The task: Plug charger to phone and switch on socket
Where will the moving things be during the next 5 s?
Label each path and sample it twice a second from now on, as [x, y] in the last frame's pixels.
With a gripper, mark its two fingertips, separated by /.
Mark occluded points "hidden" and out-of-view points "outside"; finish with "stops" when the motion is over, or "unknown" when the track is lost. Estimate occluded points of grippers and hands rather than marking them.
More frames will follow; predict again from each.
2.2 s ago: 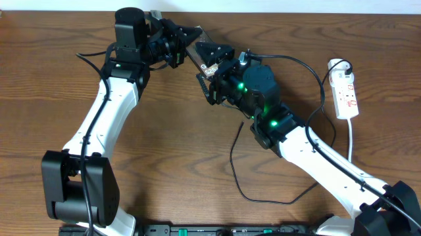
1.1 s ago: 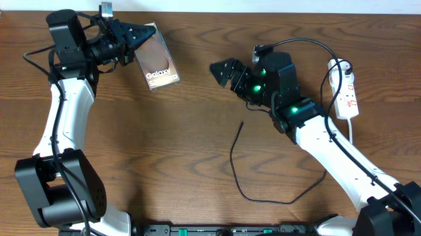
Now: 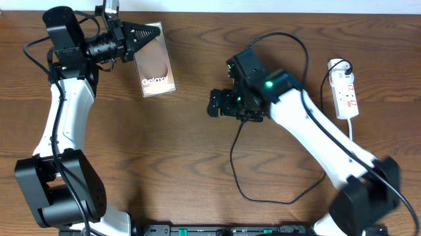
Galaxy smartphone: [155, 60] [155, 60] [154, 60] [154, 60] [154, 60] [154, 60] [154, 60] [154, 60] [152, 60] [138, 59] [136, 54]
black charger cable: [284, 203] [284, 203] [284, 203] [284, 203] [284, 203] [284, 203] [284, 202] [283, 202] [279, 197] [265, 189] [252, 181]
robot's left gripper: [159, 32]/[159, 32] [159, 33]/[159, 32] [159, 33]/[160, 32] [159, 33]/[160, 32] [160, 33]/[160, 32] [159, 33]/[160, 32] [160, 33]/[160, 32] [159, 33]/[160, 32] [158, 33]/[158, 32] [140, 31]/[140, 30] [137, 25]/[138, 25]
robot's right gripper: [209, 110]/[240, 115] [224, 125]/[248, 133] [227, 126]/[247, 134] [230, 125]/[246, 132] [231, 129]/[245, 134] [231, 127]/[242, 132] [234, 128]/[240, 130] [236, 129]/[237, 129] [230, 122]/[230, 122] [197, 113]/[197, 113] [178, 109]/[178, 109]

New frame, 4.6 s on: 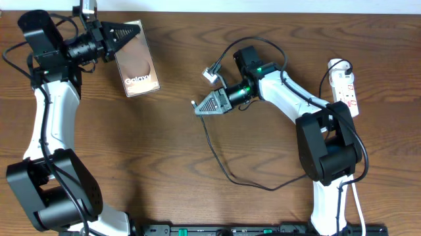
Galaxy smartphone: [136, 58] [136, 54] [135, 45] [134, 38] [139, 37] [139, 37] [139, 37] [139, 37] [139, 38] [142, 39] [145, 39]
black charger cable: [263, 187] [250, 180] [243, 169] [238, 163] [236, 159] stops
robot's left gripper: [140, 29]/[140, 29] [137, 24]/[137, 24] [129, 11]/[129, 10] [129, 8]/[129, 7] [134, 7]/[134, 6] [134, 7]/[135, 6] [134, 6]/[135, 5] [134, 6]/[134, 5] [135, 6]/[135, 5] [138, 7]/[138, 7] [143, 8]/[143, 8]
robot's right gripper: [195, 111]/[195, 111] [175, 109]/[175, 109] [165, 92]/[165, 92] [163, 87]/[163, 87] stops

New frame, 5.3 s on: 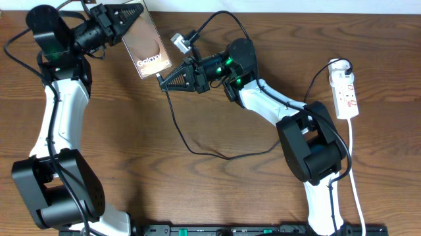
robot's right gripper: [162, 86]/[162, 86] [162, 86]/[162, 86] [163, 86]/[163, 86] [162, 86]/[162, 86] [162, 85]/[162, 85] [161, 82]/[161, 82] [160, 77]/[160, 77] [160, 77]/[160, 77] [159, 74]/[159, 74] [159, 71]/[159, 71] [160, 71]/[160, 71]

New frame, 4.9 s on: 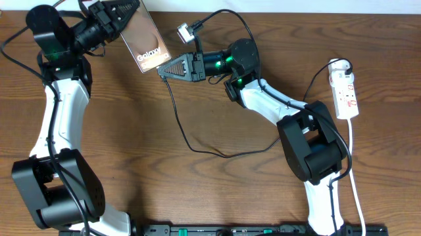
Galaxy smartphone: [143, 34] [143, 34] [134, 35] [128, 35] [129, 37] stops
black charger cable: [236, 155] [236, 155] [236, 155] [241, 165] [266, 186] [279, 191] [279, 191] [279, 191] [278, 191] [277, 189] [254, 180]
robot's left gripper: [139, 3]/[139, 3] [139, 2]/[139, 2] [128, 3]/[128, 3] [120, 3]/[120, 3] [123, 6]/[123, 5] stops
robot's right gripper: [160, 71]/[160, 71] [161, 70]/[161, 70] [163, 69]/[163, 69] [166, 83]/[166, 83] [205, 99]/[205, 99] [240, 99]/[240, 99] [232, 103]/[250, 105] [224, 108]/[241, 111] [228, 107]/[240, 110] [228, 105]/[228, 105] [176, 104]/[176, 104]

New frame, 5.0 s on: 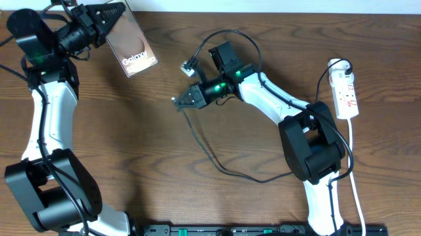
black charger cable: [254, 180] [250, 177] [253, 179] [272, 190] [274, 192] [274, 192] [274, 192] [272, 190] [261, 184] [251, 178] [241, 168]
robot's right gripper: [176, 104]/[176, 104] [170, 104]/[170, 104] [175, 105]/[175, 105] [229, 109]/[229, 109] [226, 105]/[243, 108] [224, 110]/[234, 112] [226, 109]/[232, 111] [229, 109]/[229, 109] [187, 110]/[187, 110] [168, 112]/[168, 112] [160, 96]/[160, 96]

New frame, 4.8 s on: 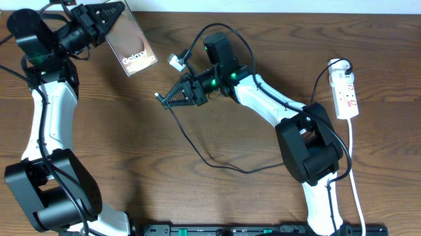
black charger cable: [244, 172] [239, 164] [235, 157] stops
robot's left gripper: [123, 6]/[123, 5] [121, 4]/[121, 3] [119, 2]/[119, 1] [118, 1]/[119, 1] [119, 2]/[119, 1] [119, 2]/[119, 1] [124, 2]/[124, 1] [125, 3]/[125, 2] [128, 3]/[128, 3] stops
robot's right gripper: [164, 103]/[164, 103] [157, 89]/[157, 89] [155, 84]/[155, 84] [159, 75]/[159, 75] [156, 79]/[156, 79] [156, 79]/[156, 79] [156, 79]/[156, 79] [156, 79]/[156, 79] [156, 79]/[156, 79] [158, 78]/[158, 78] [160, 77]/[160, 77]

